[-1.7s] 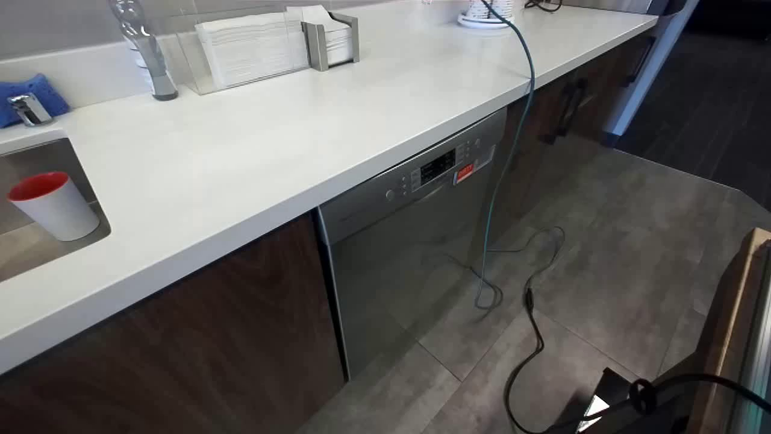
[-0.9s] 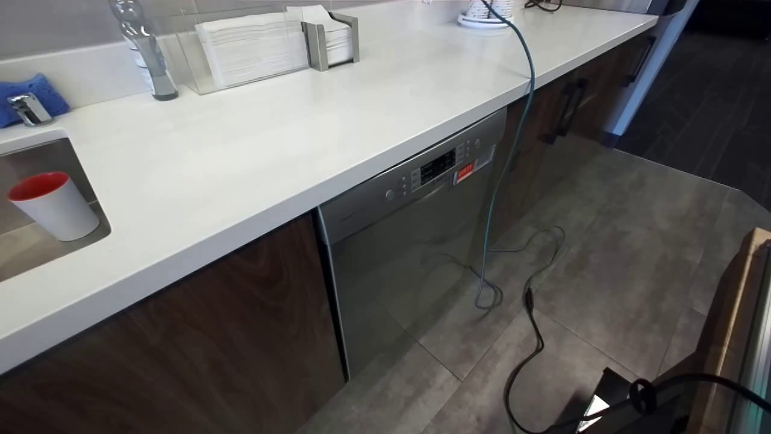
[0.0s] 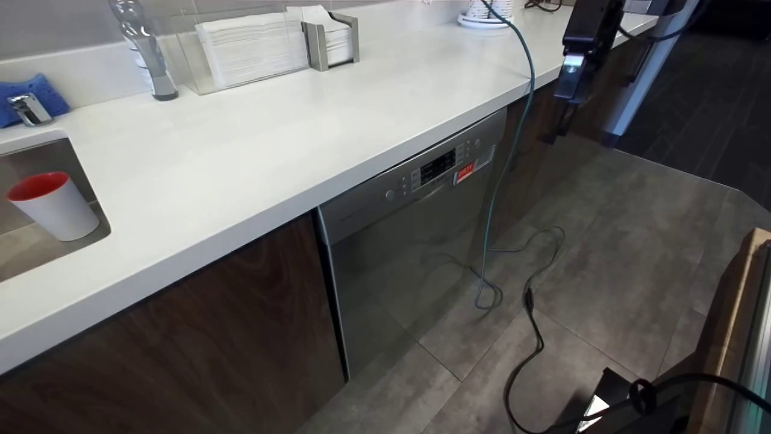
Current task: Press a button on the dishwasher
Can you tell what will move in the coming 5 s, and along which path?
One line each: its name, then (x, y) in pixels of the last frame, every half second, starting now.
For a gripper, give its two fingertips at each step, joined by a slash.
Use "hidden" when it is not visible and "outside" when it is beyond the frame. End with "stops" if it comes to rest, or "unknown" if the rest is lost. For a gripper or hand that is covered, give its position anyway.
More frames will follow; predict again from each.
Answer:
gripper: (575, 101)/(564, 98) (534, 132)/(526, 137) (515, 136)/(504, 146) (514, 143)/(503, 153) (508, 149)/(495, 161) (489, 157)/(473, 170) (472, 164)/(454, 175) (458, 177)/(446, 184) (443, 178)/(441, 179) (437, 177)/(437, 177) (433, 180)/(433, 180)

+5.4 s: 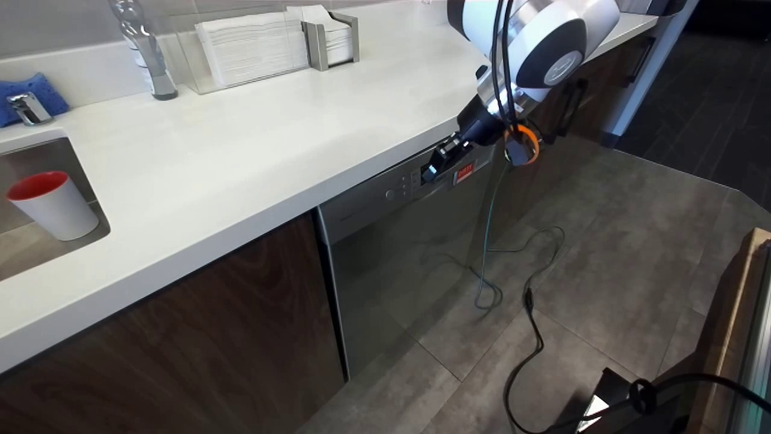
gripper: (427, 179)/(427, 179) (419, 179)/(419, 179) (418, 181)/(418, 181) (418, 181)/(418, 181) (418, 181)/(418, 181) (418, 181)/(418, 181) (422, 176)/(422, 176) (444, 187)/(436, 193) (484, 197)/(468, 213) (498, 191)/(483, 211) (497, 171)/(483, 187)

